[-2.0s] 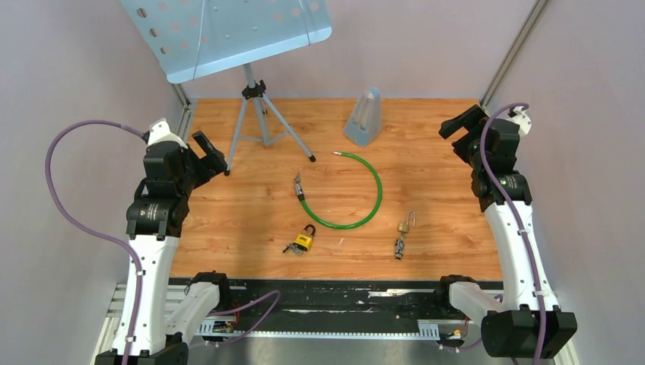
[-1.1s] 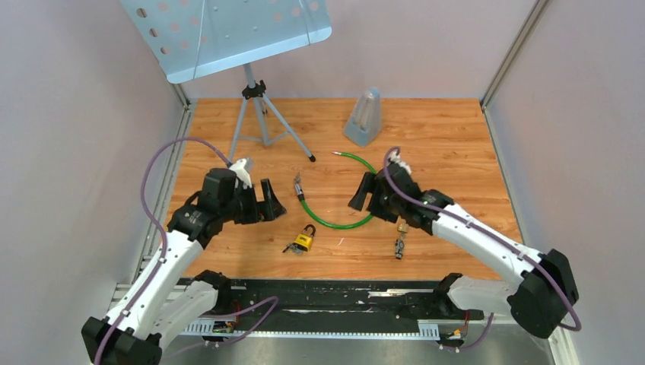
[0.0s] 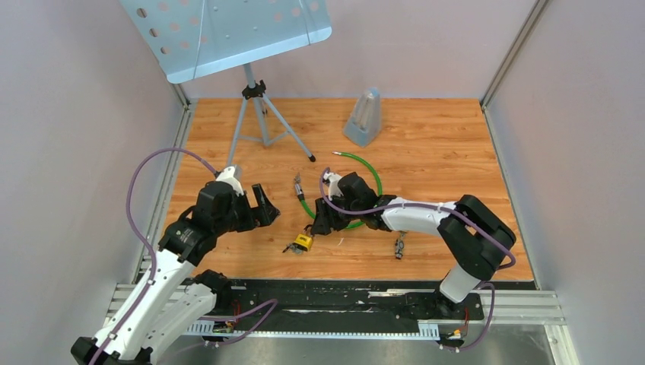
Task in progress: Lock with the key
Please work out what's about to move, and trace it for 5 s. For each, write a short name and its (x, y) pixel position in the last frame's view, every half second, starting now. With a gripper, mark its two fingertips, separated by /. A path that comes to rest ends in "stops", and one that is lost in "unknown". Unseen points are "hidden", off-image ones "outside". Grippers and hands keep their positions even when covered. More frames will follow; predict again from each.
yellow padlock with keys: (303, 240) (303, 241) (303, 241) (303, 242) (302, 243) (300, 241) (313, 207) (317, 181) (313, 181) stops
robot's left gripper: (253, 217)/(278, 211) (252, 214)/(277, 208) (250, 215)/(276, 209) (250, 216)/(276, 210) (250, 216)/(277, 211) (255, 214)/(280, 210) (281, 187)/(300, 192) (306, 162)/(318, 184) (318, 166)/(322, 193) (313, 170)/(318, 190) (316, 179)/(318, 189)
robot's right gripper: (311, 231)/(322, 226) (312, 232)/(319, 226) (303, 232)/(311, 224) (310, 235)/(313, 230) (308, 237)/(311, 233) (309, 233)/(310, 232) (320, 200)/(321, 198) (330, 172)/(332, 171) (325, 169)/(327, 169) stops

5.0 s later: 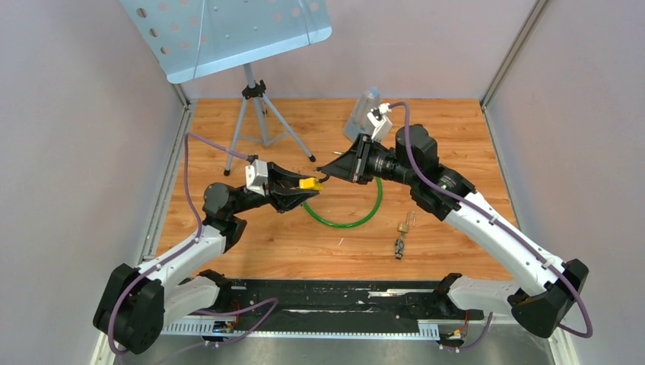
yellow padlock with keys: (310, 184) (312, 179) (310, 186) (310, 203) (309, 204) (305, 196) (307, 190) (309, 185) (307, 179) (305, 174) (303, 171)
robot's left gripper: (316, 180)/(318, 190) (315, 170)/(319, 178) (310, 192)/(314, 197) (311, 207)/(312, 214) (312, 210)/(311, 216) (308, 201)/(309, 209) (307, 190)/(309, 199) (303, 167)/(305, 189) (307, 165)/(309, 186) (306, 173)/(307, 179) (303, 167)/(305, 174)
robot's right gripper: (323, 170)/(324, 170) (324, 164)/(344, 162) (329, 197)/(334, 164) (325, 203)/(322, 188) (326, 210)/(322, 197) (320, 201)/(320, 198) (321, 192)/(321, 190) (326, 190)/(326, 188) (322, 183)/(322, 181) (321, 179)/(321, 177) (324, 186)/(332, 161)

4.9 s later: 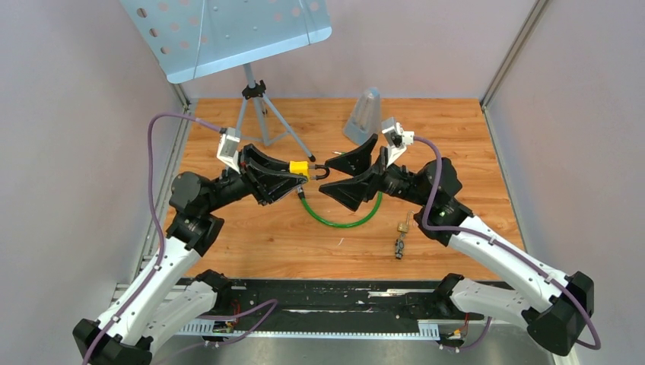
yellow padlock with keys: (303, 169) (302, 176) (302, 176) (301, 174) (299, 170) (294, 162) (292, 156) (304, 175) (308, 180) (308, 177) (313, 181)
robot's left gripper: (304, 168)/(306, 175) (302, 175)/(305, 181) (303, 179)/(305, 185) (305, 178)/(308, 183) (302, 175)/(306, 178) (299, 166)/(302, 170) (297, 158)/(300, 162) (306, 177)/(309, 181) (310, 182)/(312, 185) (311, 177)/(312, 181) (302, 167)/(309, 177)
robot's right gripper: (320, 185)/(326, 162) (323, 181)/(328, 166) (318, 180)/(319, 178) (314, 178)/(315, 176) (304, 175)/(304, 173) (299, 166)/(299, 165) (296, 158)/(297, 157) (311, 173)/(316, 166) (317, 186)/(324, 177) (315, 179)/(316, 177) (321, 180)/(321, 180)

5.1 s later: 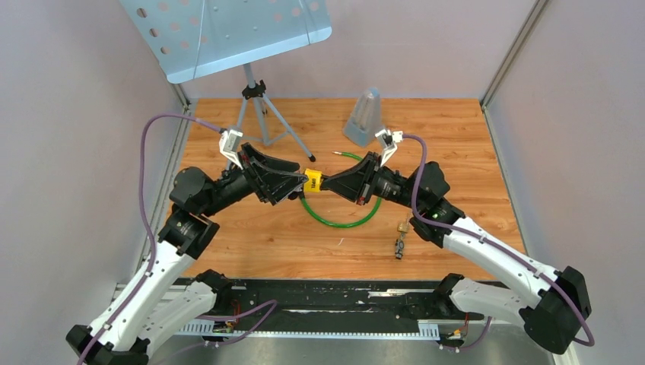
yellow padlock with keys: (314, 181) (319, 190) (324, 200) (325, 203) (325, 202) (321, 200) (316, 197) (287, 211) (253, 226) (250, 229) (249, 230)
robot's left gripper: (300, 165)/(307, 176) (303, 178)/(310, 189) (308, 196)/(309, 205) (313, 203)/(313, 203) (312, 200)/(312, 200) (307, 198)/(307, 198) (291, 178)/(291, 178) (245, 197)/(245, 197) (231, 216)/(231, 216) (227, 221)/(231, 219) (219, 209)/(236, 200)
robot's right gripper: (322, 181)/(323, 180) (327, 192)/(327, 191) (334, 202)/(334, 200) (334, 205)/(334, 202) (334, 201)/(335, 199) (352, 184)/(353, 182) (336, 180)/(337, 179) (276, 211)/(277, 210) (257, 220)/(258, 220) (255, 223)/(257, 222) (259, 214)/(270, 210)

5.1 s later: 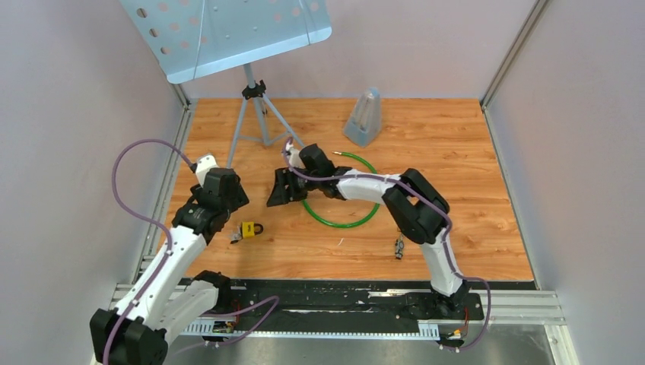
brass padlock with keychain: (404, 229) (404, 229) (404, 229) (403, 230) (398, 228) (361, 204) (340, 184) (338, 172) (336, 160) stops
robot's left gripper: (218, 204)/(239, 193) (214, 201)/(243, 193) (232, 205)/(259, 200) (237, 203)/(263, 200) (246, 202)/(271, 202) (283, 197)/(301, 203) (324, 179)/(338, 194) (333, 158)/(351, 180) (335, 152)/(346, 163) (335, 150)/(344, 158) (335, 151)/(343, 158)
robot's right gripper: (269, 202)/(281, 200) (347, 186)/(370, 191) (390, 211)/(411, 222) (393, 218)/(411, 228) (399, 224)/(405, 226) (363, 197)/(368, 202) (338, 162)/(343, 167) (342, 153)/(346, 158) stops

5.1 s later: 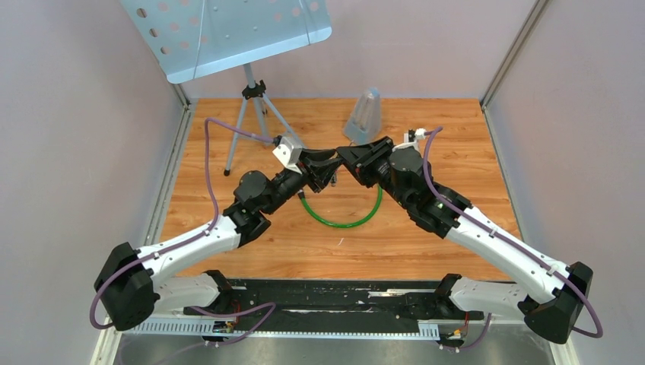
brass padlock with keychain: (336, 161) (334, 158) (334, 163) (336, 174) (337, 182) (338, 184) (340, 183) (342, 183) (345, 184) (344, 186) (341, 191)
robot's left gripper: (336, 150)/(344, 158) (343, 154)/(343, 154) (333, 156)/(333, 156) (335, 173)/(335, 173) (338, 187)/(338, 187) (336, 187)/(336, 187) (340, 183)/(340, 183) (348, 181)/(348, 181) (346, 187)/(346, 187) (345, 186)/(345, 186) (338, 194)/(338, 194)
robot's right gripper: (339, 150)/(341, 156) (339, 150)/(341, 157) (349, 150)/(362, 168) (367, 160)/(377, 171) (354, 169)/(357, 182) (345, 176)/(346, 182) (349, 171)/(350, 172) (357, 169)/(358, 168) (353, 181)/(355, 178) (350, 194)/(355, 177) (352, 196)/(360, 174)

